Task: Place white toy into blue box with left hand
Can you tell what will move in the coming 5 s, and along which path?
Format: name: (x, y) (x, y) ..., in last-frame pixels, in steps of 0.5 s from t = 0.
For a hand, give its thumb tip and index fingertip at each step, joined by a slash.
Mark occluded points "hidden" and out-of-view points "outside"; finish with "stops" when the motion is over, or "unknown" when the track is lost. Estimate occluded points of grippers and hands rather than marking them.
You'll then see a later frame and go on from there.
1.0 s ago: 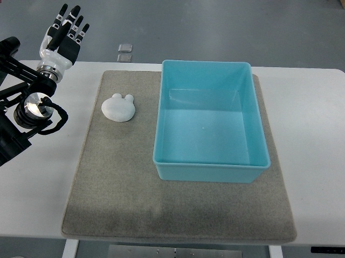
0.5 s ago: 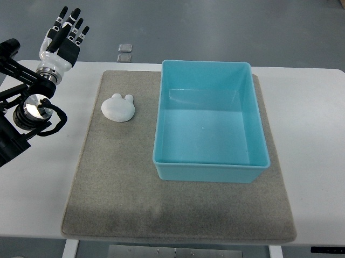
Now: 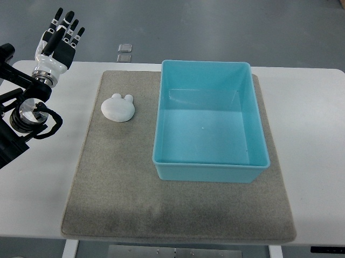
black and white robot hand: (71, 13)/(61, 9) (79, 21)/(66, 13) (82, 22)/(69, 13) (96, 30)/(80, 13) (97, 49)/(87, 18) (95, 71)/(93, 26) (97, 101)/(105, 61) (105, 122)/(121, 85) (110, 122)/(128, 88) (114, 120)/(130, 93) (116, 117)/(128, 98)

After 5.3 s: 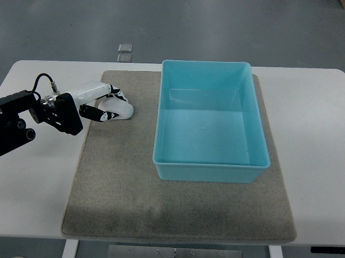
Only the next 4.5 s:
white plush toy: (116, 106) (145, 66) (171, 70) (195, 105) (202, 118) (203, 123) stops
black and white robot hand: (118, 115)/(128, 102) (148, 75)/(159, 60) (173, 80)/(185, 65) (196, 115)/(208, 101) (197, 111)/(212, 78) (186, 88)/(195, 38) (148, 31)/(124, 1) (117, 22)/(96, 9) (94, 19)/(75, 15) (81, 19)/(64, 19)

